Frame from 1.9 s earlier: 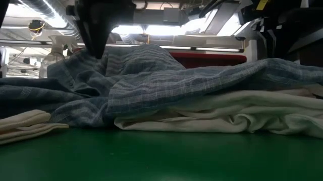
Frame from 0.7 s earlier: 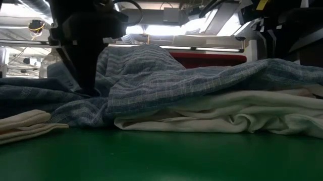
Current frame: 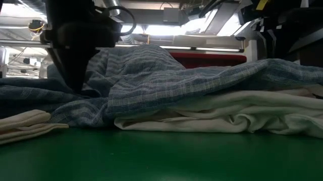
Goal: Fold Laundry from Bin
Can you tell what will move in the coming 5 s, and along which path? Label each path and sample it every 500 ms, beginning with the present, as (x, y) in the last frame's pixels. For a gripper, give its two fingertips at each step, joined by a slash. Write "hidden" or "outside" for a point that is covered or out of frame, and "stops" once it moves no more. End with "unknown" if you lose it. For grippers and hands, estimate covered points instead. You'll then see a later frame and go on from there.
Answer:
robot's left gripper: (72, 90)/(77, 92) (82, 93)/(87, 96) (70, 88)/(70, 88) (61, 81)/(61, 81) (50, 88)/(50, 88) (43, 88)/(43, 90) (46, 85)/(48, 91) (30, 83)/(32, 89) outside/(1, 86) outside outside
robot's right gripper: (277, 62)/(272, 61) (277, 62)/(272, 61) (279, 62)/(274, 61) (281, 62)/(275, 61) (281, 62)/(275, 61) (281, 62)/(276, 61) (285, 60)/(279, 60) (292, 44)/(284, 44) outside outside/(321, 12) outside

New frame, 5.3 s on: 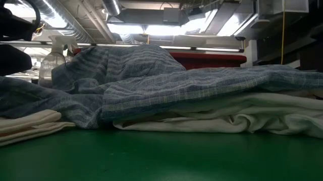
robot's left gripper: outside outside (6, 60)/(9, 60) (32, 65)/(33, 63) (35, 92)/(32, 93) (38, 114)/(40, 120) (37, 124)/(38, 132) (38, 128)/(38, 132) (41, 127)/(41, 131) (40, 127)/(41, 131) (33, 79)/(33, 79)

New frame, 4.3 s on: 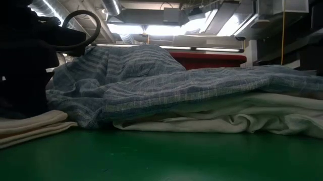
blue plaid shirt: (146, 87) (146, 87) (146, 86) (146, 86) (147, 86) (148, 83) (152, 63) (156, 43) (161, 103) (168, 124) (169, 126)
robot's left gripper: (41, 127)/(41, 131) (40, 99)/(41, 99) (37, 76)/(37, 76) (39, 101)/(41, 103) (47, 123)/(52, 128) (42, 120)/(43, 120) (27, 34)/(27, 34) outside outside outside (103, 44)/(108, 38)

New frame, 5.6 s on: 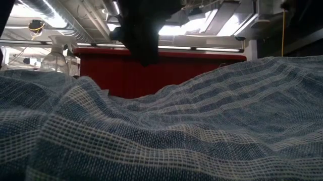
blue plaid shirt: (169, 126) (169, 126) (169, 126) (169, 125) (169, 123) (168, 119) (166, 118) (166, 120) (167, 122) stops
robot's left gripper: (146, 67)/(154, 65) (137, 87)/(146, 88) (142, 103)/(151, 103) (145, 103)/(145, 103) (178, 41)/(178, 41) (166, 1)/(166, 1) (127, 12)/(127, 12) (108, 21)/(112, 18) (147, 29)/(160, 24) (150, 66)/(163, 66) (141, 81)/(154, 83)
robot's right gripper: (303, 21)/(293, 26) (288, 60)/(282, 62) (288, 63)/(282, 64) (288, 62)/(282, 64) (281, 59)/(276, 61) (254, 31)/(250, 36) (255, 43)/(249, 47) (259, 51)/(253, 54) (260, 52)/(253, 55) stops

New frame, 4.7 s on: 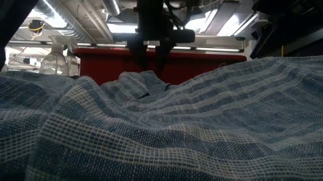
blue plaid shirt: (168, 124) (168, 124) (168, 122) (166, 111) (161, 103) (154, 100) (153, 100) (153, 100) (153, 100) (154, 100) (158, 102)
robot's left gripper: (145, 75)/(159, 76) (143, 84)/(149, 86) (167, 59)/(167, 59) outside outside outside outside outside outside outside outside
robot's right gripper: (260, 52)/(254, 55) (261, 53)/(255, 56) (254, 48)/(248, 51) (242, 39)/(237, 41) (243, 40)/(237, 42) (236, 70)/(230, 67) (236, 80)/(229, 79) (236, 90)/(230, 90) (240, 105)/(235, 105) (233, 90)/(233, 90) (240, 70)/(240, 70)

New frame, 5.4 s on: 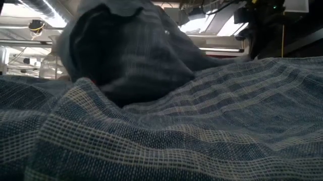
blue plaid shirt: (165, 106) (167, 105) (170, 105) (173, 103) (176, 97) (177, 92) (175, 88) (173, 88) (172, 88) (171, 87) (171, 85)
robot's left gripper: outside (148, 21)/(148, 21) (146, 33)/(146, 33) (147, 29)/(147, 29) (144, 9)/(144, 9) outside outside outside outside outside outside
robot's right gripper: (252, 58)/(252, 58) (260, 48)/(260, 48) (267, 53)/(267, 53) (272, 54)/(272, 54) (298, 35)/(298, 35) outside outside outside outside outside outside

